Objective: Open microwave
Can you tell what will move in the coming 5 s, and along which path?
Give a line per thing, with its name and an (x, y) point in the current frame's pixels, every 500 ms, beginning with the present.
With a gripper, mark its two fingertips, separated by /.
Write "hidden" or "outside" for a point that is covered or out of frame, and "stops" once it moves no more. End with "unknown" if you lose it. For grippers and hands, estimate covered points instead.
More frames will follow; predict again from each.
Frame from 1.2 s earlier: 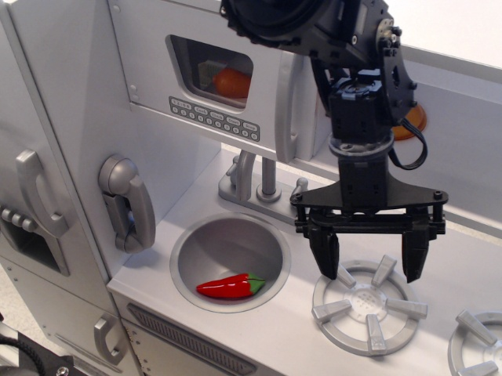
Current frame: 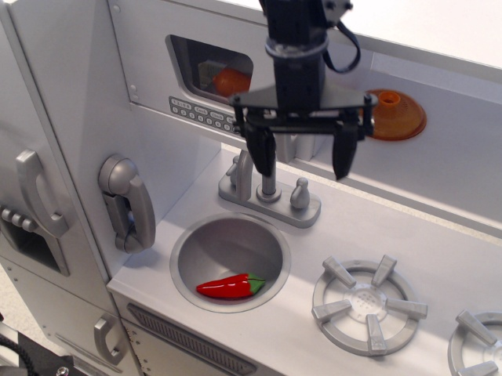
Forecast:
gray microwave door: (209, 78) (209, 78) (209, 78) (209, 78) (208, 84) (207, 89) (207, 89) (207, 89) (207, 89) (203, 92) (153, 114)
black robot gripper: (267, 176)/(340, 179) (255, 134)/(325, 143) (254, 106)/(311, 117) (268, 102)/(298, 107) (239, 118)/(277, 127) (197, 140)/(256, 156) (239, 163)/(313, 186) (263, 140)/(333, 163) (287, 118)/(353, 139) (290, 95)/(349, 116) (206, 110)/(259, 132)

